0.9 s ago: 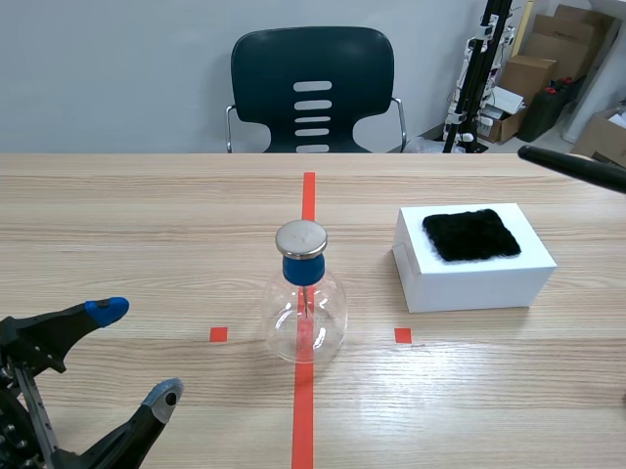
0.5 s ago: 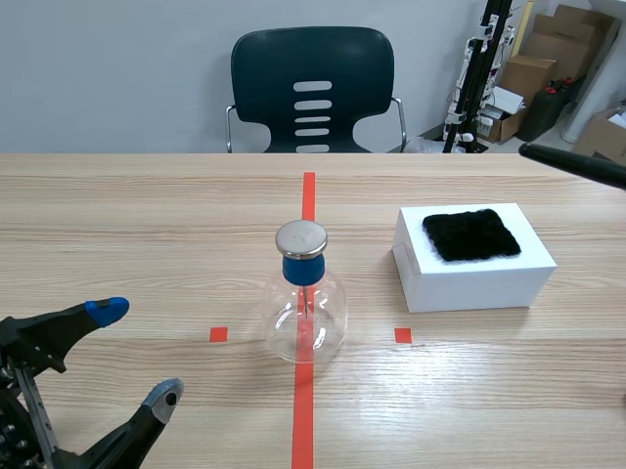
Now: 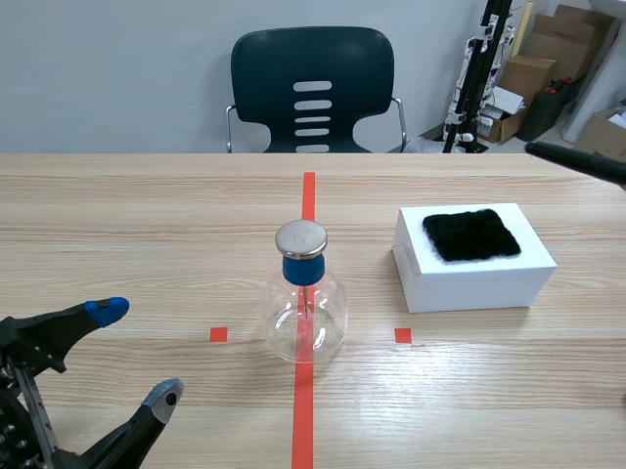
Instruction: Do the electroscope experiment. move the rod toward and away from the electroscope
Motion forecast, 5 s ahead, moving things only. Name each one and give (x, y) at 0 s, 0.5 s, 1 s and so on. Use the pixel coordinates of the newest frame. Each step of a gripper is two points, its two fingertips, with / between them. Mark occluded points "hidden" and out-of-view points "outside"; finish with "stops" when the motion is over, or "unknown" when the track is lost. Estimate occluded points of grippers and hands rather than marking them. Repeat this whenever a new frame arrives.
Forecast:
black rod: (578, 161) (579, 131) (517, 146) (455, 161) (434, 175) (429, 180) (455, 154) (555, 95) (571, 149) (586, 202) (596, 234)
right gripper: outside outside outside (571, 136)/(564, 158) (559, 141)/(554, 164) (552, 144)/(547, 166) (560, 137)/(554, 160) outside outside outside outside

